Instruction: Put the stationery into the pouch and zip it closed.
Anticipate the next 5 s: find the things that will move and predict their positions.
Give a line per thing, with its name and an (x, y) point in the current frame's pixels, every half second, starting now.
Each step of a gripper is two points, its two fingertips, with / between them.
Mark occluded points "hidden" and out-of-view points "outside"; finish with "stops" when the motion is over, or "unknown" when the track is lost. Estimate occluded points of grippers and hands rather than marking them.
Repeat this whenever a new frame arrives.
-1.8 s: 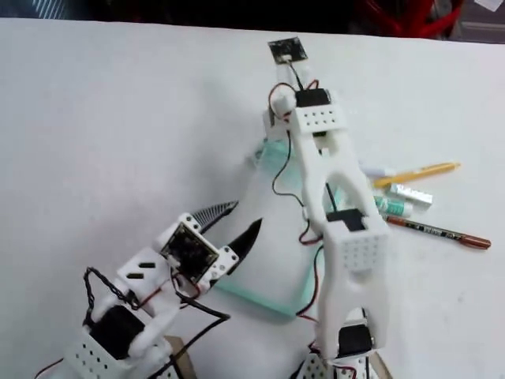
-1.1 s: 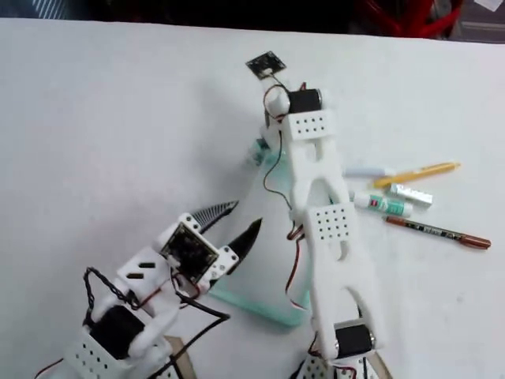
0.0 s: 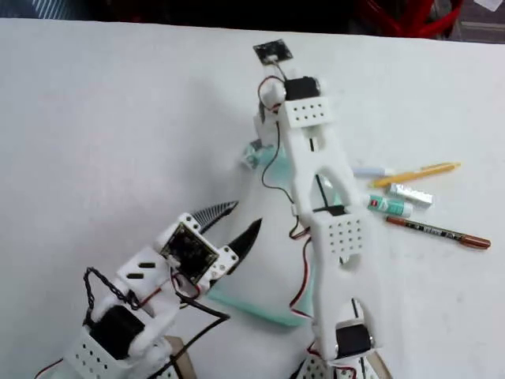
clear pouch with teal trim: (278, 236) (275, 245) (274, 242) (272, 211) (265, 195) (248, 214) (234, 233) (238, 225) (250, 211) (249, 199) (242, 188)
left gripper: (238, 201)/(262, 218) (238, 201)/(262, 218) (238, 201)/(262, 218) (234, 200)/(267, 227) (222, 199)/(264, 236) (214, 201)/(258, 246) (229, 205)/(263, 247) (239, 202)/(254, 218) (243, 202)/(252, 211) (239, 189)/(251, 195) (226, 170)/(244, 171)
right gripper: (268, 146)/(291, 140) (263, 161)/(276, 156) (268, 151)/(277, 146) (270, 102)/(279, 97) (258, 93)/(268, 88) (233, 155)/(244, 149) (223, 195)/(234, 188) (239, 168)/(250, 161) (282, 129)/(293, 124) (322, 120)/(359, 113) (372, 119)/(436, 118)

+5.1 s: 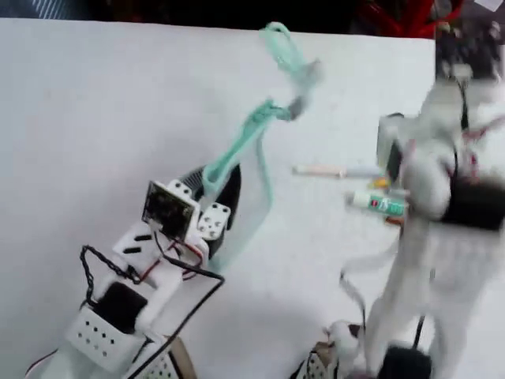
brown and black marker: (438, 232) (438, 232) (438, 232) (438, 232) (432, 251) hidden hidden hidden (191, 130) hidden hidden
left gripper: (218, 164)/(239, 163) (215, 165)/(235, 163) (214, 167)/(234, 165) (212, 169)/(234, 167) (212, 170)/(234, 168) (211, 171)/(233, 171) (210, 175)/(234, 178) (208, 183)/(238, 189) (206, 190)/(242, 201) (211, 188)/(244, 200) (216, 186)/(246, 198)
right gripper: (392, 119)/(456, 126) (422, 146)/(465, 163) (427, 211)/(452, 202) (425, 237)/(436, 222) (423, 251)/(429, 240) (411, 208)/(421, 200) (365, 166)/(379, 159) (272, 148)/(286, 139) (178, 130)/(193, 120) (271, 117)/(298, 109) (364, 105)/(403, 99)

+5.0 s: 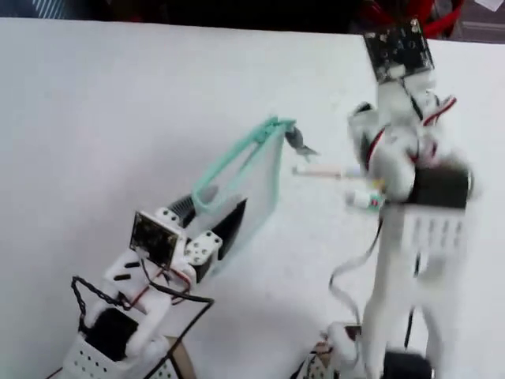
silver wrapped eraser: hidden hidden hidden hidden hidden hidden (244, 106) (222, 127) (224, 132) (213, 121) (211, 124)
right gripper: (364, 105)/(403, 99) (397, 190)/(420, 172) (400, 201)/(416, 183) (398, 205)/(407, 189) (410, 177)/(421, 166) (300, 114)/(321, 106) (221, 91)/(245, 84) (205, 120)/(226, 112) (208, 125)/(229, 117) (198, 115)/(219, 107) (197, 121)/(215, 110)

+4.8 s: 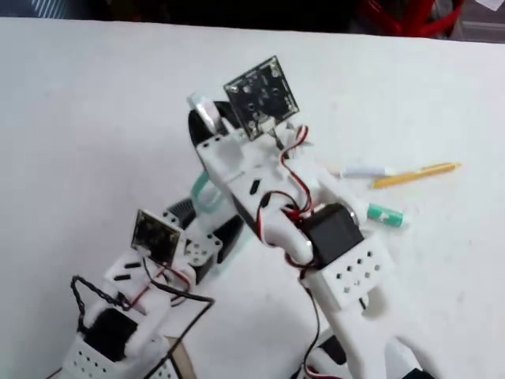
clear pouch with teal trim: (241, 191) (247, 194) (251, 195) (246, 190) (246, 190) (251, 193) (253, 194) (252, 194) (244, 188) (237, 182) (230, 176)
silver wrapped eraser: (207, 114) (217, 138) (226, 155) (230, 142) hidden (239, 192) hidden hidden hidden hidden hidden
left gripper: (215, 192)/(247, 203) (216, 193)/(247, 208) (218, 193)/(247, 212) (217, 191)/(245, 207) (216, 191)/(244, 206) (218, 192)/(246, 209) (217, 192)/(246, 209) (215, 191)/(245, 207) (214, 190)/(239, 202) (213, 190)/(236, 197) (207, 186)/(230, 192)
right gripper: (192, 109)/(212, 101) (205, 139)/(219, 124) (216, 160)/(226, 141) (218, 145)/(233, 130) (222, 161)/(233, 143) (236, 184)/(238, 164) (235, 186)/(234, 164) (225, 173)/(223, 152) (242, 151)/(266, 102) (325, 158)/(363, 116) (368, 183)/(399, 158)

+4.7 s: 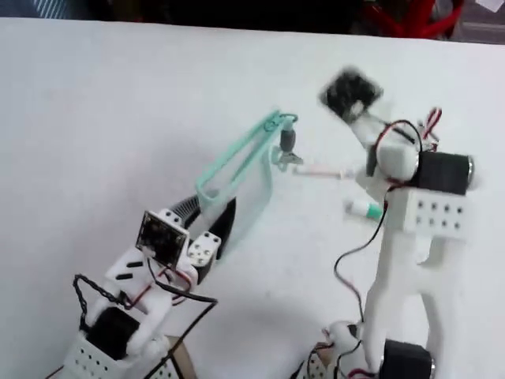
clear pouch with teal trim: (236, 181) (226, 174) (216, 166) (212, 163) (221, 168) (226, 173) stops
green and white glue stick: (377, 212) hidden hidden hidden hidden (317, 118) (243, 118) (201, 136) hidden hidden hidden
left gripper: (213, 190)/(236, 197) (204, 184)/(225, 189) (194, 177)/(215, 181) (190, 174)/(211, 178) (196, 178)/(223, 185) (199, 181)/(232, 189) stops
right gripper: (370, 171)/(406, 145) (367, 192)/(395, 167) (365, 213)/(383, 189) (365, 220)/(376, 201) (373, 209)/(384, 194) (329, 145)/(353, 131) (224, 114)/(250, 101) (183, 134)/(206, 119) (247, 130)/(278, 117) (346, 106)/(389, 100) (376, 115)/(415, 108)

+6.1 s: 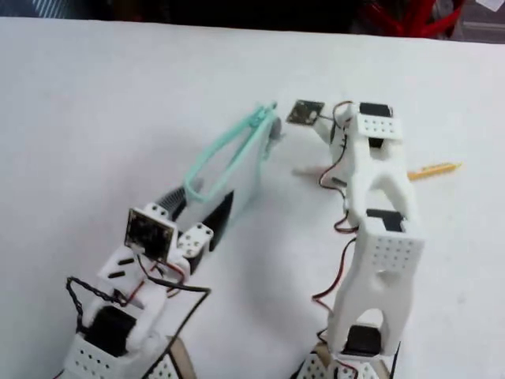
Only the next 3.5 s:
pink and blue pen: (345, 171) (354, 157) (354, 122) (293, 98) (203, 117) (195, 134) hidden hidden
right gripper: (339, 182)/(346, 160) (345, 164)/(352, 148) (342, 123)/(351, 112) (275, 86)/(293, 75) (177, 105)/(197, 93) (181, 124)/(202, 112) (220, 114)/(259, 95) (260, 103)/(315, 78)

